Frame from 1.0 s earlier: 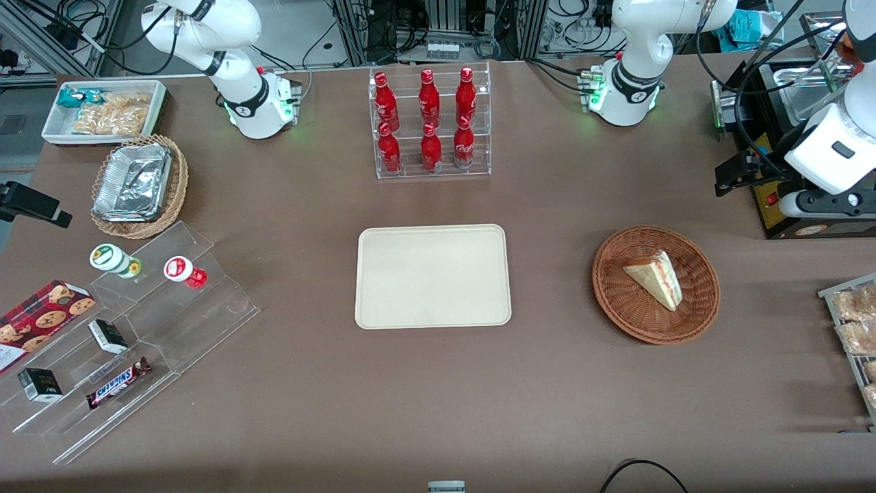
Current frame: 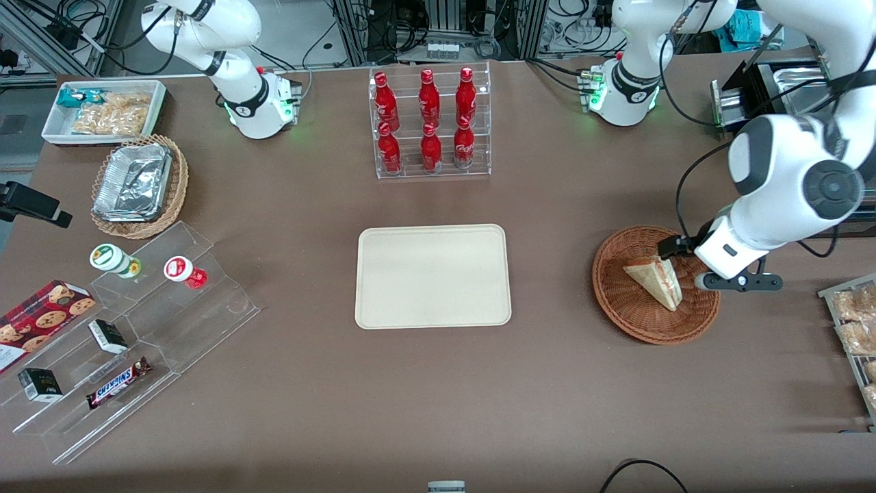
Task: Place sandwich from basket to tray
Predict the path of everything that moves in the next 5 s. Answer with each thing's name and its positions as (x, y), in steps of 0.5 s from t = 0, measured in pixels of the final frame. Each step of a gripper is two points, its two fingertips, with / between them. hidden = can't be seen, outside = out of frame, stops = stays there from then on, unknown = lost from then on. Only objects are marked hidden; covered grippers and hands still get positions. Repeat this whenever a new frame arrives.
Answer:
triangular sandwich: (657, 279) (657, 279) (657, 279) (657, 279) (642, 274) (551, 278) (469, 281) (448, 276) (433, 272) stops
gripper: (665, 255)/(709, 256) (659, 273)/(688, 252) (654, 286)/(671, 257) (650, 281)/(659, 261) (638, 267)/(643, 261) (542, 274)/(548, 271) (460, 263)/(466, 262) (430, 256)/(436, 255) (428, 261)/(441, 259) (422, 247)/(461, 242) (501, 247)/(544, 238)

